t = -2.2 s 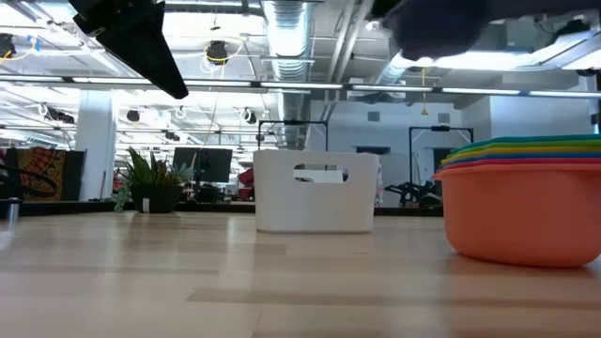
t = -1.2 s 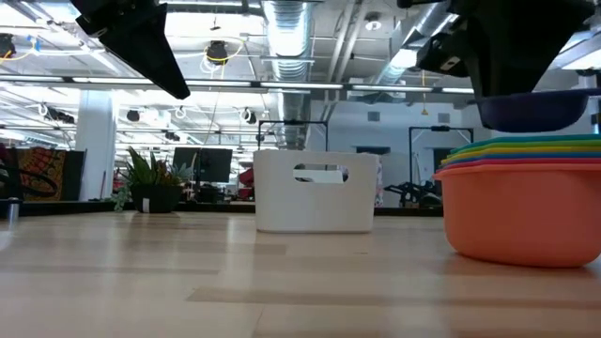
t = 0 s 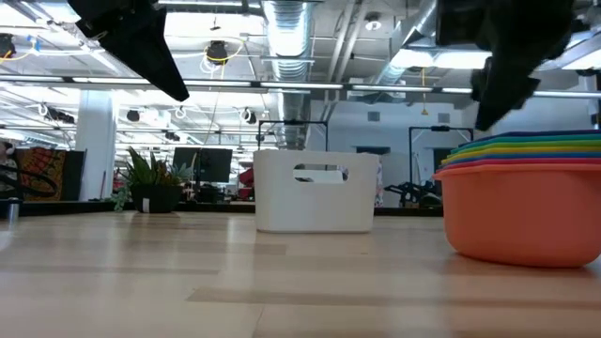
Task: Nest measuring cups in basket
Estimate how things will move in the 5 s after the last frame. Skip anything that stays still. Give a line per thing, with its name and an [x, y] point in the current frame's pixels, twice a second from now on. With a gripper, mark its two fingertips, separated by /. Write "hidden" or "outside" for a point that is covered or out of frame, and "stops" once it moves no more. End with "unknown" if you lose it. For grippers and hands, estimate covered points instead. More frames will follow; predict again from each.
small purple measuring cup: [532, 149] [532, 149] [532, 149] [532, 149] [537, 145] [540, 142] [534, 130] [525, 116] [466, 109] [373, 106] [335, 123]
stack of colorful measuring cups: [527, 200] [527, 200] [527, 200] [527, 200] [533, 202] [537, 201] [532, 184] [524, 163] [461, 143] [361, 125] [320, 135]
robot's left gripper: [188, 95]/[190, 95] [197, 96]/[201, 96] [201, 95]/[205, 95] [206, 96]/[210, 96] [207, 95]/[211, 96] [207, 96]/[211, 96] [207, 96]/[211, 96] [207, 96]/[211, 96] [208, 97]/[212, 98] [212, 104]/[216, 106] [197, 108]/[201, 111]
robot's right gripper: [485, 104]/[478, 129] [486, 108]/[478, 132] [486, 118]/[473, 165] [505, 162]/[483, 215] [513, 199]/[493, 238] [506, 211]/[495, 234] [501, 214]/[497, 224] [492, 169]/[488, 179] [454, 104]/[454, 115] [355, 83]/[358, 91] [308, 151]/[314, 156]

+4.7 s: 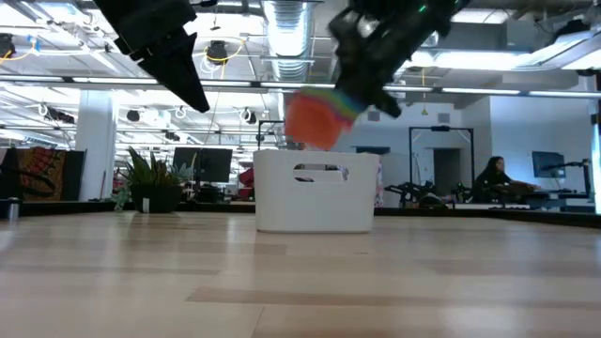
small purple measuring cup: [336, 105] [335, 134] [333, 164] [332, 176] stops
stack of colorful measuring cups: [321, 117] [320, 146] [318, 175] [317, 187] stops
robot's left gripper: [207, 106]/[211, 108] [198, 107]/[202, 110] [198, 107]/[202, 111] [198, 88]/[203, 91] [189, 86]/[195, 87] [219, 79]/[220, 74] [190, 77]/[189, 71] [175, 72]/[173, 66] [164, 79]/[161, 72] [165, 90]/[162, 86] [154, 96]/[153, 96]
robot's right gripper: [325, 107]/[330, 113] [305, 166]/[311, 171] [312, 177]/[327, 186] [317, 138]/[338, 153] outside/[308, 18] [353, 20]/[349, 29] [419, 50]/[414, 55] [451, 70]/[449, 72] [487, 60]/[484, 62] [496, 67]/[492, 69] [495, 69]/[491, 71]

